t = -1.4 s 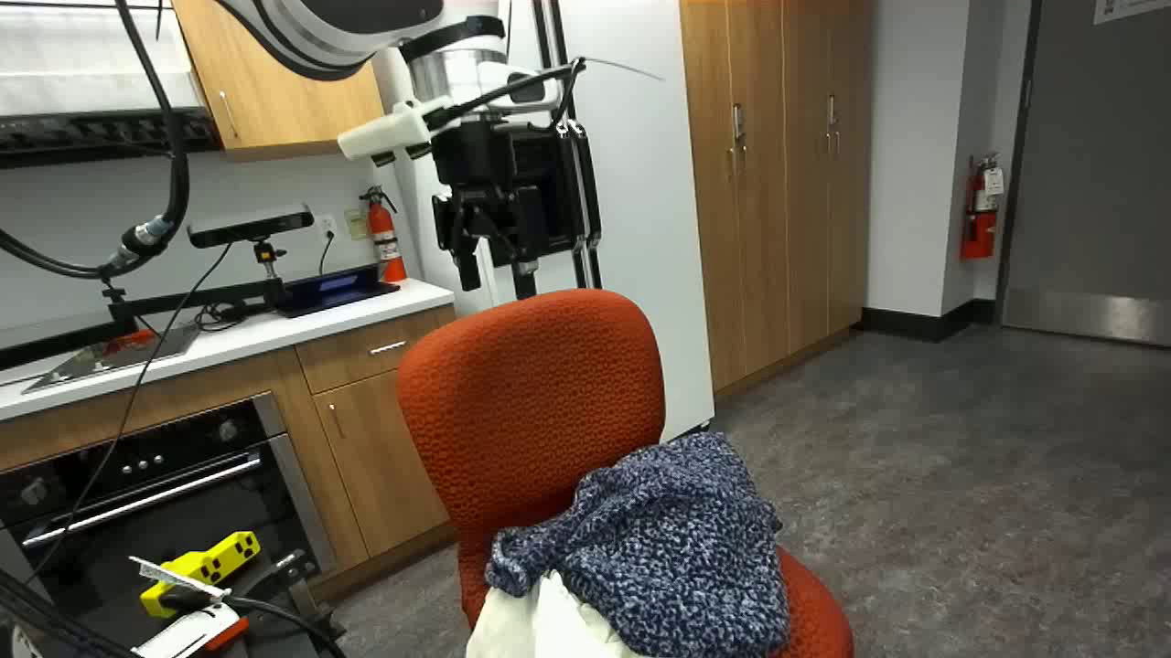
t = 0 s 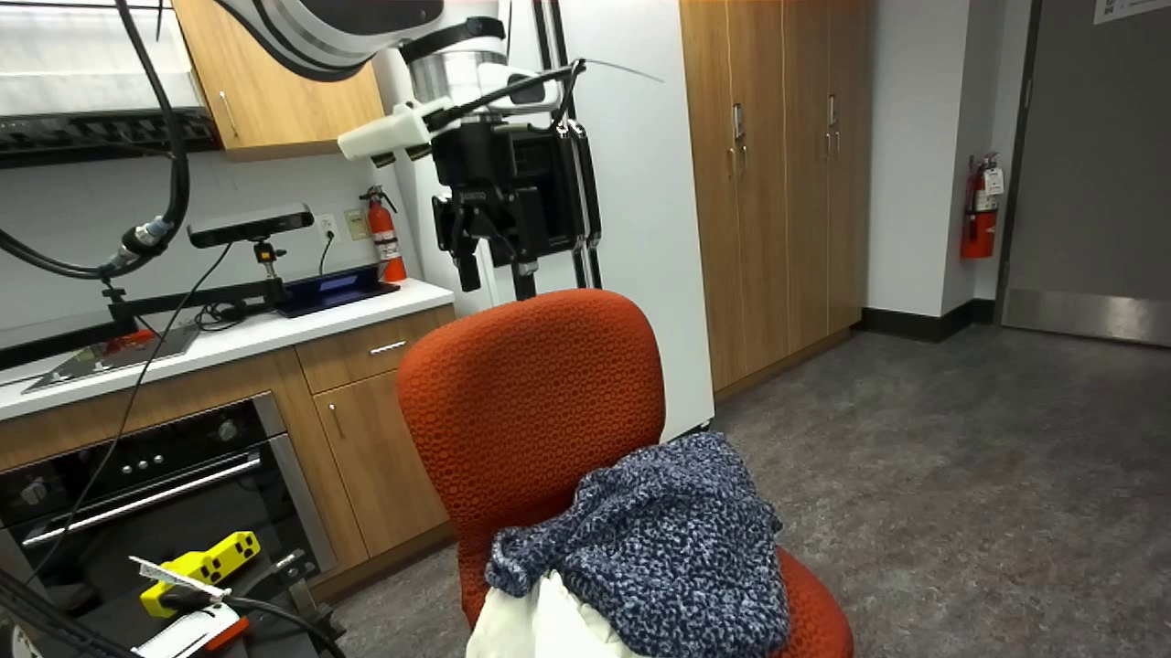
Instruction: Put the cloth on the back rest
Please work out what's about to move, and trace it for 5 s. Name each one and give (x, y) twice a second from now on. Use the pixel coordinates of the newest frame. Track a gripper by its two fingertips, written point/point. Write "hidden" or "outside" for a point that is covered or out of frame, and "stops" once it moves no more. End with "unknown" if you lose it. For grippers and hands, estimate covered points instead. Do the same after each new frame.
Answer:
gripper: (526, 298)/(476, 291) (526, 298)/(476, 291) (519, 314)/(470, 307) (531, 392)/(490, 384) (542, 397)/(502, 390) (602, 408)/(561, 397) (637, 440)/(600, 420) (687, 473)/(651, 446) (684, 515)/(654, 479) (673, 505)/(655, 486) (657, 464)/(656, 463)

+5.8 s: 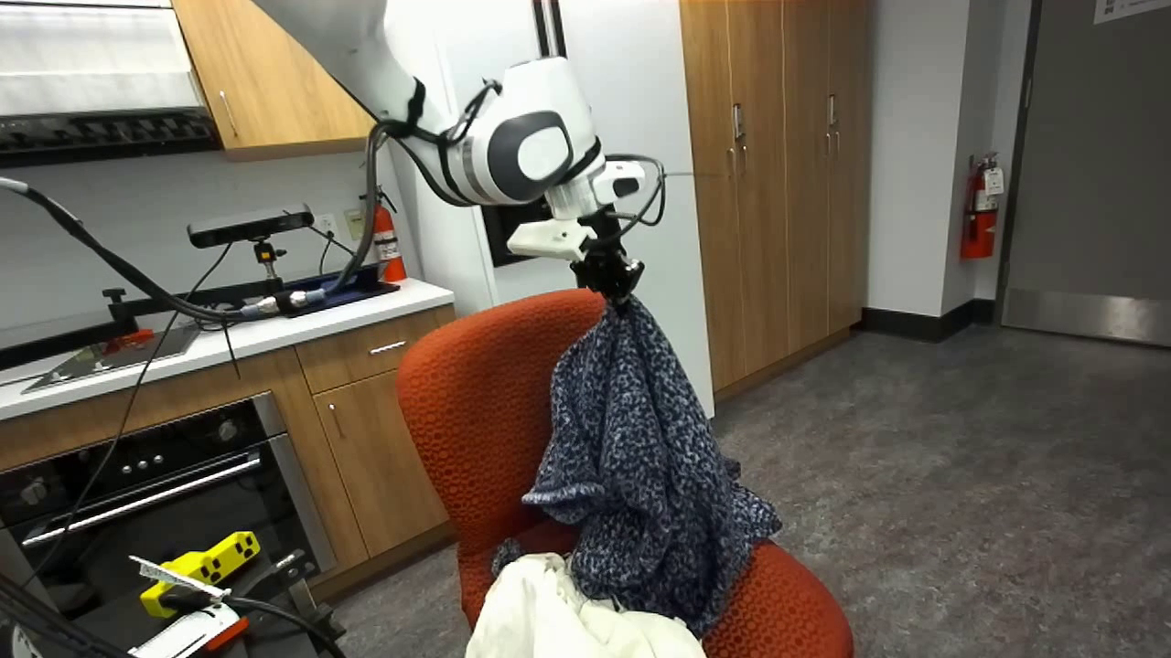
blue speckled cloth: (644, 473) (626, 406) (596, 351) (577, 350) (581, 377) (589, 393) (594, 401) stops
gripper: (623, 315)/(622, 314) (590, 184)/(589, 185) (529, 66)/(528, 68) (479, 86)/(478, 87) (481, 187)/(480, 187) (492, 229)/(478, 236) (497, 222)/(462, 240) (514, 209)/(475, 231) (570, 214)/(528, 237) (609, 287)/(562, 298) (602, 339)/(555, 342)

